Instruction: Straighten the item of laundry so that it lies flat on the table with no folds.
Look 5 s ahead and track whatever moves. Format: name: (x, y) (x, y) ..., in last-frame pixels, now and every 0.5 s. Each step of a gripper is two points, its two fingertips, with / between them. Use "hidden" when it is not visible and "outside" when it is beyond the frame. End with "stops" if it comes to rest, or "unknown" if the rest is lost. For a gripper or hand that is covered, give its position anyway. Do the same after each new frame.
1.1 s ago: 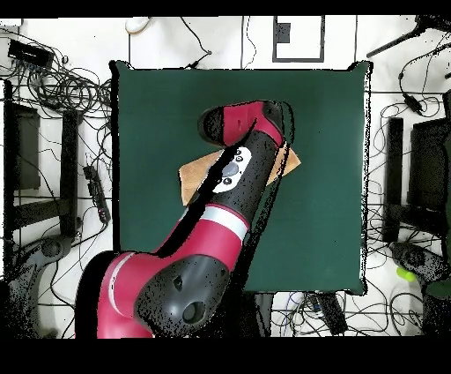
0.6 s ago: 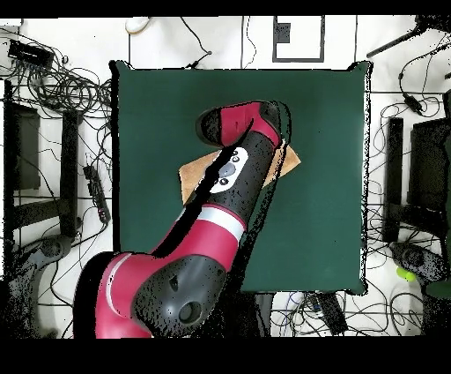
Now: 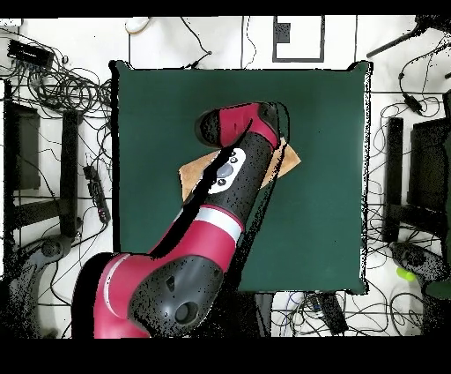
tan towel: (238, 174) (238, 174) (238, 174) (238, 174) (238, 174) (238, 174) (238, 173) (238, 172) (237, 169) (235, 164) (233, 157)
gripper: (269, 137)/(282, 136) (269, 139)/(281, 139) (267, 142)/(280, 143) (271, 144)/(271, 144) (271, 144)/(271, 144) (262, 140)/(262, 140) (256, 134)/(256, 134) (254, 132)/(254, 132) (250, 128)/(250, 128) (244, 116)/(244, 116) (241, 108)/(241, 108)

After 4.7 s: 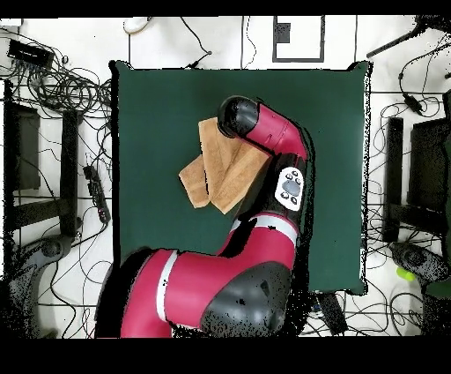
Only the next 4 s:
tan towel: (234, 160) (233, 155) (232, 149) (231, 144) stops
gripper: (243, 112)/(243, 112) (240, 107)/(240, 107) (238, 100)/(238, 100) (237, 94)/(237, 94) (237, 93)/(237, 93) (235, 89)/(235, 90) (231, 81)/(235, 94) (228, 83)/(233, 95) (200, 114)/(209, 124)

